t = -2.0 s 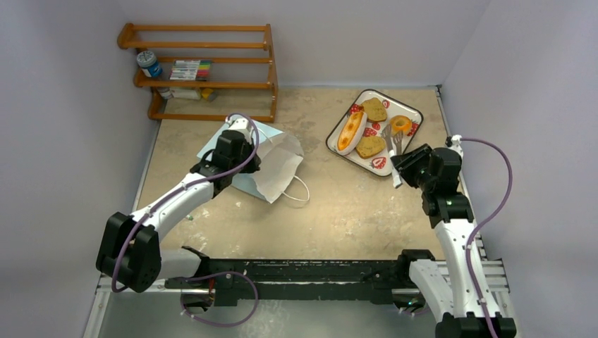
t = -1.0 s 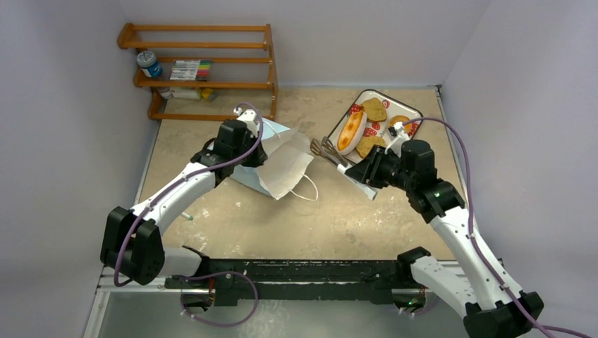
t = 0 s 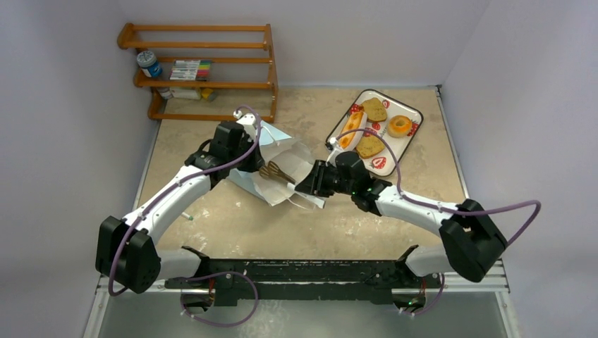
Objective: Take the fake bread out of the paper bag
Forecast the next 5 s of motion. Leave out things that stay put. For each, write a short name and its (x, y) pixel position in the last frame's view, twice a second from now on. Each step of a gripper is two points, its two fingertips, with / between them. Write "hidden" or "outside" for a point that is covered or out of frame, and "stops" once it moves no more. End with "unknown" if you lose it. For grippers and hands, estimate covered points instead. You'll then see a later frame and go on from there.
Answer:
metal tongs: (291, 184) (279, 176) (272, 171) (267, 170) (263, 169) (270, 173) (280, 176) (281, 178) (281, 184) stops
robot's right gripper: (296, 188)/(301, 189) (285, 181)/(290, 182) (278, 173)/(283, 174) (271, 167)/(278, 169) (268, 167)/(270, 167) (275, 170)/(275, 170) (286, 176)/(286, 176) (289, 178)/(290, 178) (284, 179)/(292, 178) (277, 193)/(293, 189) (281, 195)/(299, 190)

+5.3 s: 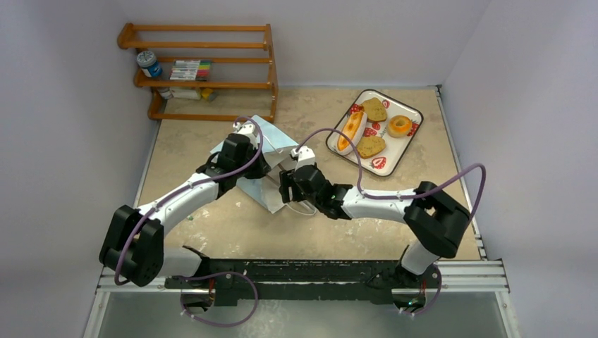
light blue paper bag: (259, 163) (259, 163) (258, 163) (257, 163) (255, 164) (255, 164) (255, 164) (257, 163) (261, 160) (264, 157) (265, 153)
metal tongs: (285, 186) (285, 186) (284, 185) (280, 181) (276, 179) (272, 178) (269, 178) (270, 178) (284, 180) (297, 185) (307, 191)
robot's left gripper: (270, 168)/(271, 168) (270, 169)/(271, 169) (270, 169)/(271, 169) (269, 169)/(270, 169) (267, 170)/(268, 170) (267, 170)/(268, 170) (268, 170)/(269, 170) (266, 169)/(267, 169) (270, 158)/(271, 158) (273, 156)/(274, 156) (273, 150)/(274, 150)
robot's right gripper: (281, 189)/(299, 183) (283, 193)/(301, 186) (283, 195)/(299, 188) (279, 188)/(294, 182) (276, 185)/(289, 180) (273, 182)/(283, 179) (269, 185)/(278, 182) (271, 183)/(271, 183) (284, 182)/(284, 182) (295, 186)/(296, 186) (308, 195)/(309, 195)

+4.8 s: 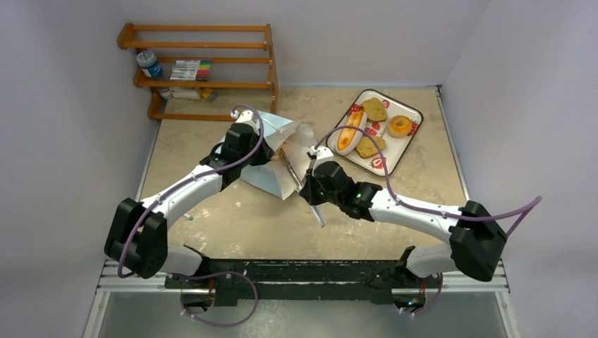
metal tongs: (302, 189) (317, 194) (323, 195) (330, 176) (345, 165) (371, 154) (375, 156) (371, 156) (370, 160) (372, 160) (377, 160)
orange oval bread roll: (272, 154) (287, 156) (295, 154) (305, 126) (339, 116) (375, 109) (384, 120) (381, 120) (380, 126) (381, 128) (385, 131)
robot's right gripper: (303, 192)/(303, 192) (317, 198)/(317, 198) (324, 200)/(324, 200) (330, 181)/(331, 181) (346, 169)/(346, 169) (372, 156)/(372, 156) (378, 158)/(378, 158) (370, 160)/(374, 161) (367, 165)/(374, 168) (369, 164)/(377, 168) (370, 165)/(379, 170)

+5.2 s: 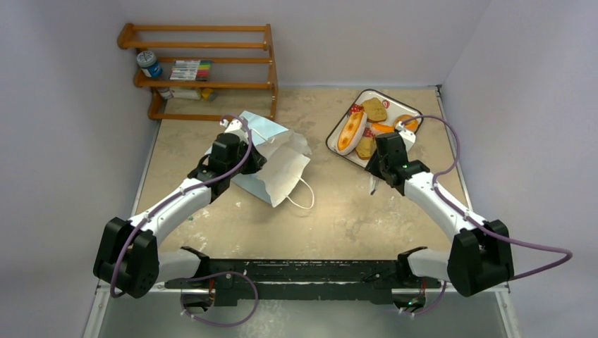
metal tongs: (378, 161) (377, 162) (372, 164) (354, 175) (334, 191) (318, 199) (298, 202) (291, 193) (289, 193) (287, 196) (281, 193)
robot's right gripper: (371, 165)/(380, 169) (371, 166)/(380, 171) (371, 166)/(380, 170) (345, 176)/(354, 178) (337, 194)/(346, 193) (314, 212)/(322, 209) (296, 209)/(303, 206) (286, 198)/(293, 197) (284, 197)/(289, 199) (284, 197)/(289, 201) (281, 192)/(286, 197)

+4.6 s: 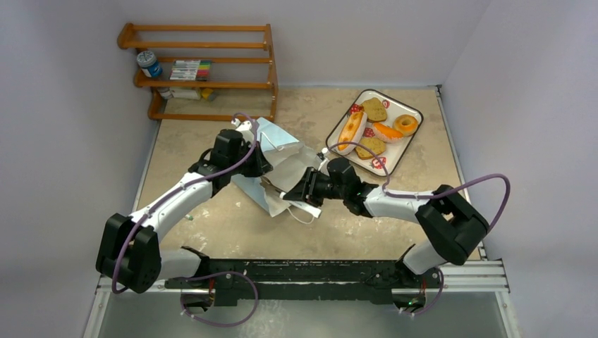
light blue paper bag: (267, 165) (266, 165) (264, 165) (263, 164) (261, 164) (258, 164) (256, 166) (253, 167) (248, 167) (243, 163) (244, 161)
metal tongs: (287, 196) (281, 192) (275, 189) (273, 192) (269, 192) (263, 189) (269, 194) (281, 194) (293, 193) (303, 185) (330, 148)
round golden bagel: hidden hidden hidden hidden hidden hidden hidden hidden (267, 173) (284, 160) (325, 120)
robot's left gripper: (272, 167)/(272, 167) (272, 168)/(273, 168) (272, 167)/(273, 167) (273, 168)/(273, 168) (272, 168)/(273, 168) (268, 168)/(269, 168) (266, 170)/(267, 170) (260, 172)/(261, 172) (255, 168)/(256, 168) (252, 163)/(253, 163) (254, 162)/(255, 162)
robot's right gripper: (284, 198)/(289, 201) (280, 192)/(286, 196) (274, 193)/(280, 198) (272, 193)/(277, 198) (269, 196)/(274, 201) (263, 192)/(265, 194) (271, 198)/(271, 198) (284, 198)/(284, 198) (292, 198)/(292, 198) (302, 190)/(303, 190) (326, 148)/(326, 148)

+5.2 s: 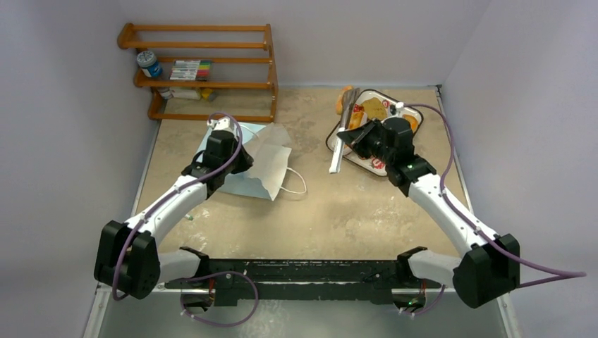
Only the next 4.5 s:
light blue paper bag: (245, 161) (245, 163) (245, 165) (246, 166) (246, 166) (244, 166) (235, 169) (228, 166) stops
metal tongs: (343, 131) (356, 129) (370, 127) (382, 125) (383, 124) (383, 123) (320, 140) (308, 161) (305, 165) (305, 165)
round golden bagel: (345, 101) (360, 104) (375, 107) (388, 111) (391, 113) stops
robot's left gripper: (252, 159)/(252, 159) (251, 164)/(252, 164) (251, 166)/(252, 165) (252, 166)/(253, 166) (253, 166)/(254, 165) (252, 166)/(253, 166) (247, 170)/(247, 169) (238, 169)/(250, 163) (235, 158)/(251, 149) (203, 107)/(221, 93)
robot's right gripper: (341, 135)/(342, 135) (370, 126)/(370, 126) (374, 128)/(375, 130) (377, 127)/(379, 132) (380, 125)/(382, 130) (377, 125)/(380, 129) (318, 147)/(322, 148) (304, 165)/(313, 166) (295, 166)/(319, 166) (317, 112)/(345, 118)

